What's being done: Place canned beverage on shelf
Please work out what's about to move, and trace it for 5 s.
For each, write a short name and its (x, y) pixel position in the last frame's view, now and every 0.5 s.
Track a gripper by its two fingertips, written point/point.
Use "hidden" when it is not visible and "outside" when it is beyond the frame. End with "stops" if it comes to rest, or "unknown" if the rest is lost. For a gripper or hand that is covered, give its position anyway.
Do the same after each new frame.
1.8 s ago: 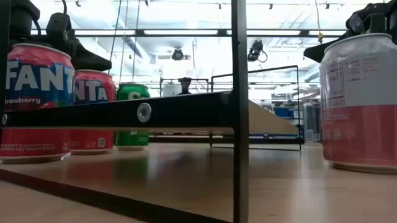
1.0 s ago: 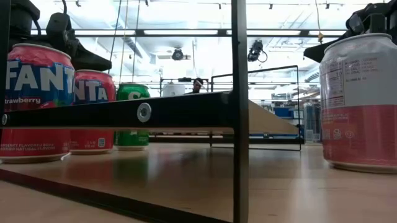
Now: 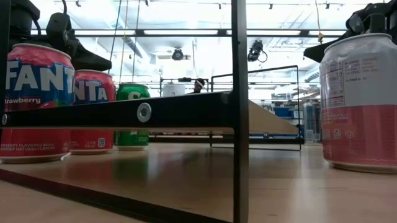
robot's left gripper: (111, 66)/(111, 64) (111, 66)/(111, 64) (111, 51)/(110, 48) (95, 7)/(92, 3) (105, 12)/(103, 9) (123, 21)/(121, 11) (124, 14)/(121, 3) stops
robot's right gripper: (303, 53)/(302, 55) (303, 53)/(302, 55) (303, 49)/(302, 51) (319, 3)/(317, 7) (283, 24)/(283, 28) (301, 55)/(301, 59) (336, 77)/(333, 80) (345, 68)/(341, 78) (355, 79)/(341, 85) (353, 72)/(336, 77) (351, 76)/(333, 79)

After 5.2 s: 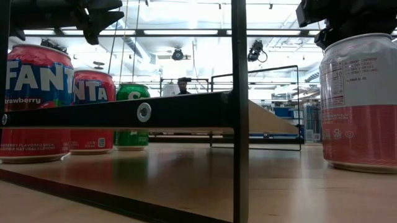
red Coca-Cola can: hidden hidden hidden (343, 105) (328, 102) (297, 70) (258, 77) (234, 83) (227, 91) (224, 94) (224, 93)
robot's right gripper: (353, 76)/(333, 79) (356, 97)/(337, 96) (352, 105)/(336, 105) (352, 105)/(339, 107) (331, 81)/(323, 89) (299, 50)/(298, 66) (257, 55)/(262, 70) (230, 68)/(240, 76) (218, 80)/(229, 85) stops

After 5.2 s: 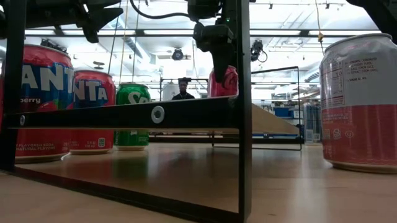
white and pink can: (363, 103) (363, 103) (363, 103) (363, 103) (363, 103) (363, 103) (363, 103) (363, 103) (365, 103) (359, 93) (347, 80)
robot's right gripper: (219, 80)/(230, 87) (218, 78)/(230, 87) (217, 69)/(229, 76) (222, 37)/(230, 50) (253, 0)/(248, 24) outside/(290, 26) (359, 33)/(305, 55) outside/(323, 87) outside/(332, 124) outside/(332, 124) (387, 86)/(330, 100)

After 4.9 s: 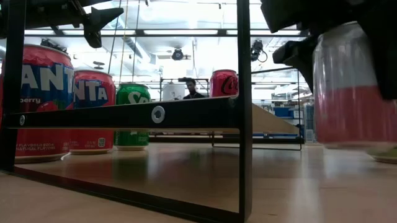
white and pink can: (354, 85) (320, 59) (290, 75) (275, 83) (268, 90) (265, 92) (262, 92) (262, 91) (263, 91) (265, 93) (265, 94)
wooden shelf with black metal frame: (193, 115) (193, 115) (193, 115) (193, 115) (193, 115) (194, 115) (195, 115) (198, 113) (202, 112) (203, 116) (203, 116)
robot's right gripper: (392, 96)/(330, 108) (339, 61)/(308, 80) (294, 79)/(286, 90) (280, 90)/(269, 95) (273, 99)/(263, 101) (272, 99)/(262, 102) (268, 99)/(258, 103) (271, 96)/(260, 99) (271, 92)/(259, 95) (266, 91)/(256, 94) (266, 91)/(256, 94)

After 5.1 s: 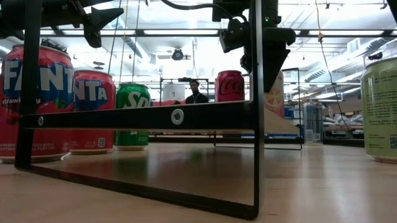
robot's right gripper: (267, 91)/(256, 94) (269, 85)/(255, 88) (276, 84)/(251, 87) (281, 84)/(246, 85) (280, 85)/(244, 85) (281, 85)/(245, 85) (282, 85)/(246, 86) (284, 86)/(245, 86) (284, 84)/(244, 82) (291, 76)/(243, 74) (319, 47)/(280, 68)

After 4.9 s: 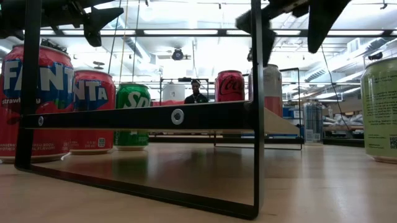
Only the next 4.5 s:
pale green can: (388, 110) (388, 110) (388, 110) (388, 110) (388, 110) (388, 110) (388, 110) (374, 98) (331, 74) (295, 64)
robot's left gripper: (123, 9)/outside (122, 7)/outside (122, 7)/outside (122, 7)/outside (122, 7)/outside (122, 7)/outside (122, 7)/outside (122, 7)/outside (122, 7)/outside (121, 1)/outside
robot's right gripper: (313, 52)/(266, 67) (345, 63)/(330, 77) (336, 43)/(340, 56) (366, 52)/(365, 68) (394, 56)/(383, 74) outside/(386, 92) outside outside/(379, 104) (337, 64)/(329, 79) (284, 62)/(282, 76)

